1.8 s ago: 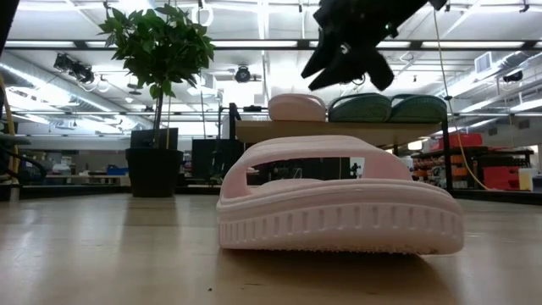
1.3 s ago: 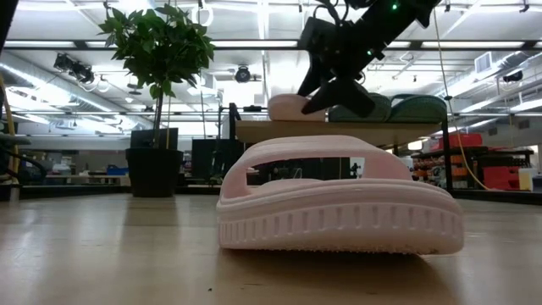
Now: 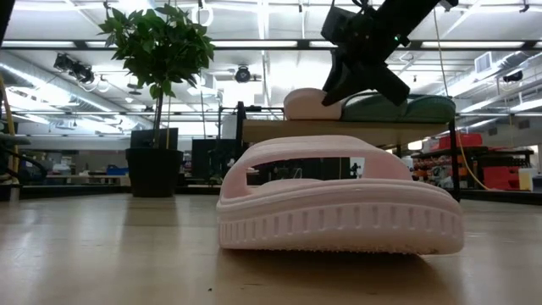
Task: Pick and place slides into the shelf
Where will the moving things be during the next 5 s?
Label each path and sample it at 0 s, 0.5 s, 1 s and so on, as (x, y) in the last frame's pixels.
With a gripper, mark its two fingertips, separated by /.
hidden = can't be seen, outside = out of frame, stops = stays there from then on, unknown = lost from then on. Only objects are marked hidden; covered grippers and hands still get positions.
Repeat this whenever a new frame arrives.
pink slide sandal: (340, 197) (340, 197) (340, 197) (340, 197) (340, 197) (340, 197) (340, 197) (340, 197) (340, 199) (329, 208) (308, 213)
robot's right gripper: (324, 104)/(322, 101) (330, 108)/(324, 100) (347, 65)/(339, 57) outside/(406, 24) (339, 21)/(327, 51) (314, 85)/(307, 116) (310, 126)/(305, 151) (313, 116)/(307, 144) (340, 122)/(330, 150) (356, 119)/(355, 123) (352, 125)/(345, 152)

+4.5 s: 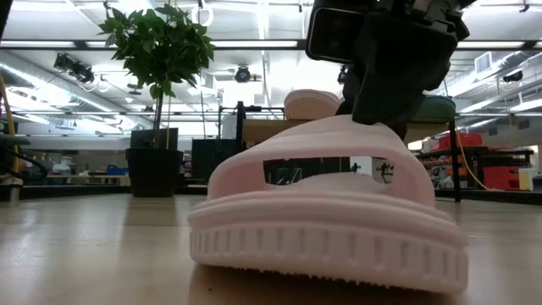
pink slide sandal: (329, 208) (308, 213) (333, 119) (353, 57) (371, 3) (390, 2) (359, 3) (338, 10) (331, 18) (327, 32) (297, 36)
robot's right gripper: (356, 119)/(355, 123) (352, 125)/(345, 152) (350, 120)/(349, 126) outside outside outside outside outside (327, 3)/(327, 4) (325, 12)/(325, 13) (303, 34)/(303, 35)

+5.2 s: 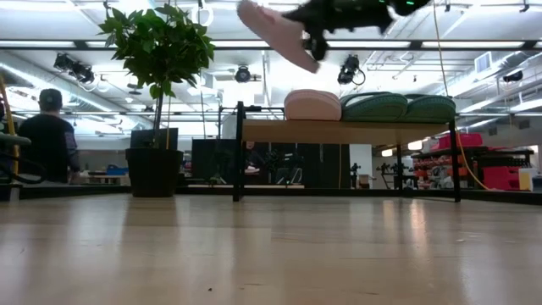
pink slide sandal: (279, 35) (252, 58) (255, 85) (265, 89) (268, 83) (268, 81) (269, 79) (268, 79) (264, 77) (280, 47) (318, 24)
pink slide sandal: (313, 106) (313, 106) (313, 106) (317, 106) (324, 103) stops
green flip-flop: (373, 108) (373, 108) (373, 108) (378, 107) (385, 106) stops
robot's right gripper: (284, 16)/(283, 17) (261, 38)/(261, 38) (265, 66)/(264, 67) (280, 76)/(280, 77) (282, 69)/(282, 69) (281, 65)/(280, 65) (283, 61)/(282, 62) (281, 62)/(281, 63) (279, 61)/(279, 62) (266, 23)/(266, 24) (315, 22)/(315, 22)

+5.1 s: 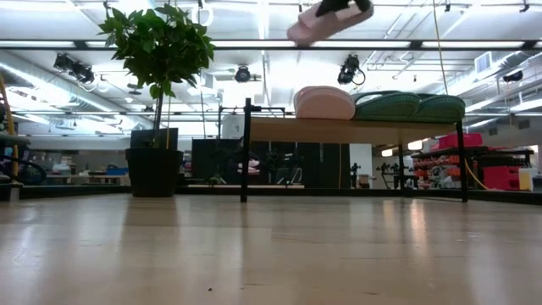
pink slide sandal: (328, 21) hidden (302, 8) (324, 18) (300, 22) (310, 19) (369, 14) (431, 9) (448, 11) (398, 43) (361, 114)
robot's right gripper: (317, 15)/(318, 15) outside outside outside outside outside outside outside outside outside (296, 108)/(298, 109)

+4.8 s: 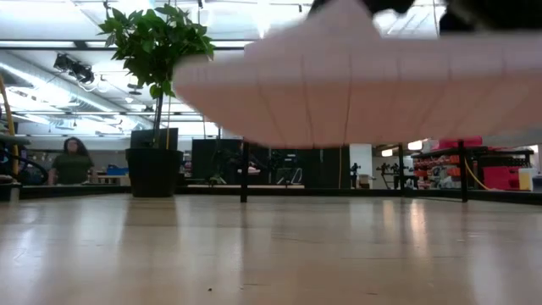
pink slide sandal: (373, 85) (343, 158) (343, 171) (320, 192) stops
robot's left gripper: outside outside outside outside outside (167, 61)/(180, 38) (155, 104)/(174, 83) (162, 168)/(187, 146) (155, 178)/(181, 156) stops
robot's right gripper: (303, 47)/(304, 49) (280, 134)/(281, 135) (272, 137)/(290, 150) (257, 119)/(298, 146) (445, 52)/(488, 67) outside outside outside outside outside outside

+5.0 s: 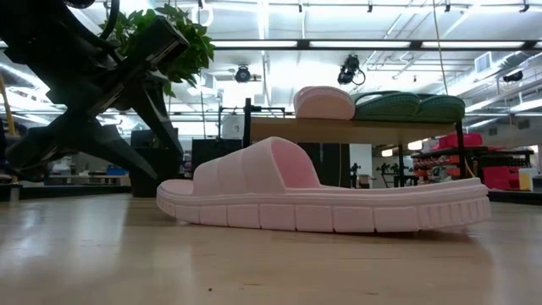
pink slide sandal: (320, 192) (320, 192) (320, 192) (320, 192) (320, 192) (325, 192) (339, 193) (361, 186) (375, 83) hidden (286, 5)
robot's left gripper: (156, 177)/(182, 155) (166, 174)/(190, 152) (169, 172)/(194, 149) (161, 185)/(186, 164) (169, 207)/(196, 184) (178, 211)/(205, 187) (195, 205)/(212, 190) (215, 188)/(221, 183) (243, 94)/(246, 87) outside outside
robot's right gripper: outside outside outside outside outside outside outside outside outside outside outside/(530, 16)

